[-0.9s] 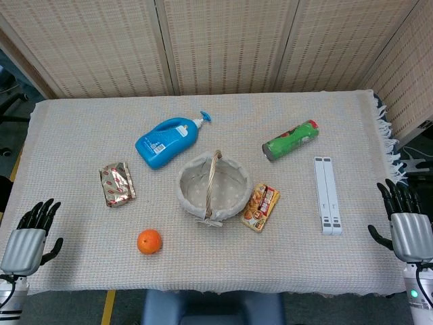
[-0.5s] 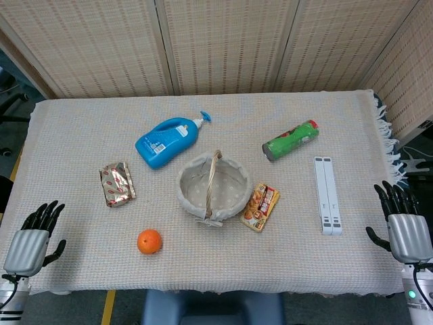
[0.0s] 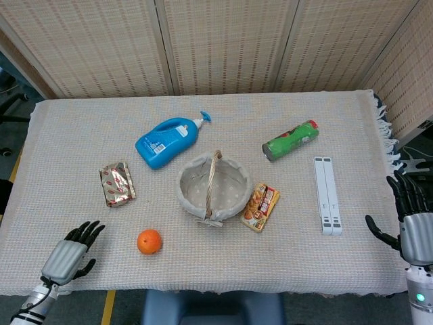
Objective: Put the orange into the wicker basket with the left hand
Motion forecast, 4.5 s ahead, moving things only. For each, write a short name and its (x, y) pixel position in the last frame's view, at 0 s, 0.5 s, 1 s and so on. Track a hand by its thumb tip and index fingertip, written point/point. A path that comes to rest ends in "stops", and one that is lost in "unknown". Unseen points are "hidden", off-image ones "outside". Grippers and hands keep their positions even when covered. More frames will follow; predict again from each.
orange: (150, 242) (150, 242) (150, 242) (161, 245) (158, 238) (143, 201) (178, 189) (197, 187) (214, 186) (229, 190)
left robot hand: (94, 260)/(104, 225) (124, 256)/(134, 223) (137, 261)/(149, 227) (158, 263)/(170, 231) (160, 251)/(165, 226) (147, 213)/(150, 188) (180, 201)/(185, 177) (193, 199)/(200, 173) (177, 196)/(186, 164) (137, 196)/(145, 164)
right robot hand: (367, 217)/(388, 177) (363, 217)/(382, 178) (362, 215)/(381, 176) (360, 214)/(378, 174) (361, 213)/(379, 173) (360, 213)/(378, 173) (361, 213)/(380, 173) (361, 213)/(379, 173) (359, 214)/(376, 173) (357, 214)/(373, 173)

